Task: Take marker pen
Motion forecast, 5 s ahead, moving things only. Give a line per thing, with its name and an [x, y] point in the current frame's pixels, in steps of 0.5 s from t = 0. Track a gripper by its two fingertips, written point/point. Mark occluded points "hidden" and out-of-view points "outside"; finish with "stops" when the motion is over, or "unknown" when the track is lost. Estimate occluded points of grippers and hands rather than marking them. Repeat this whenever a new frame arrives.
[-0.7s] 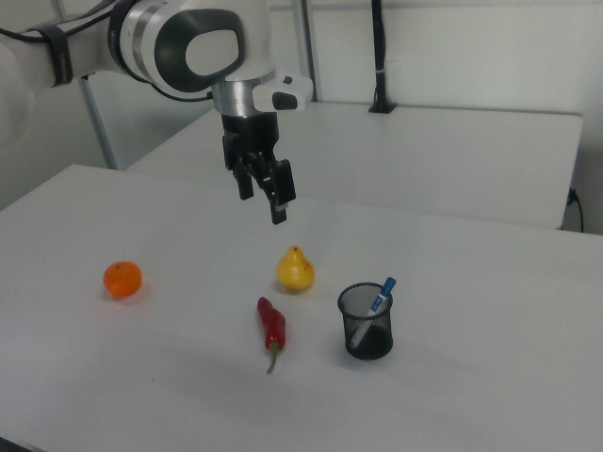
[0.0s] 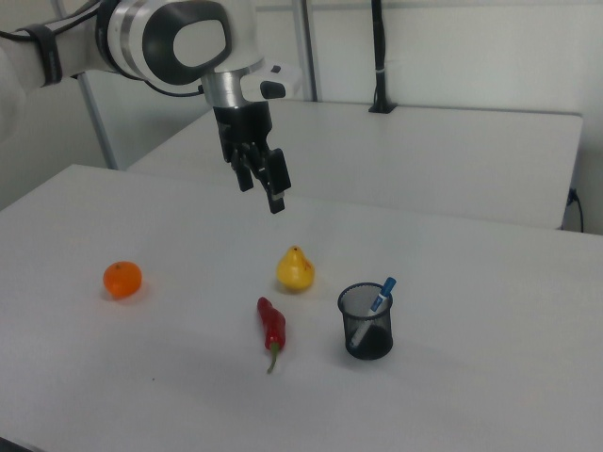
blue and white marker pen: [372, 313] [372, 313] [372, 313] [372, 313] [372, 296] [370, 265] [369, 234] [336, 230] [276, 250] [217, 269] [195, 292]
gripper: [277, 210]/[249, 190] [320, 215]/[293, 194] [373, 241]/[345, 218] [411, 273]/[383, 252] [407, 297]/[383, 278] [397, 289]/[392, 284] [401, 222]/[396, 217] [340, 185]/[334, 181] [272, 199]/[267, 196] [238, 240]/[233, 237] [217, 272]/[212, 269]

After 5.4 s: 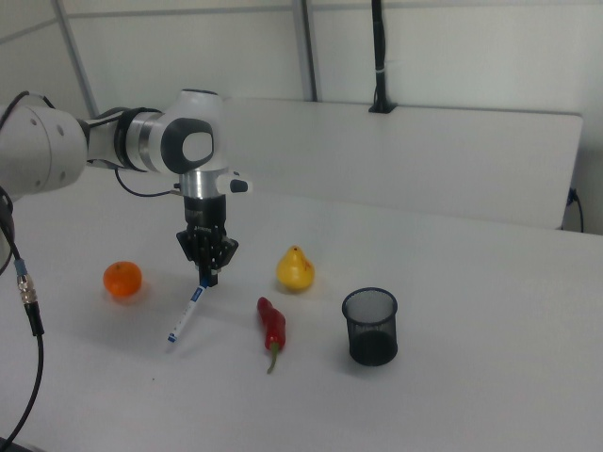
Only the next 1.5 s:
blue and white marker pen: [189, 310] [192, 315] [195, 319] [197, 322]
gripper: [213, 286]/[207, 284] [216, 291]/[208, 290] [226, 291]/[200, 284] [235, 267]/[201, 258]

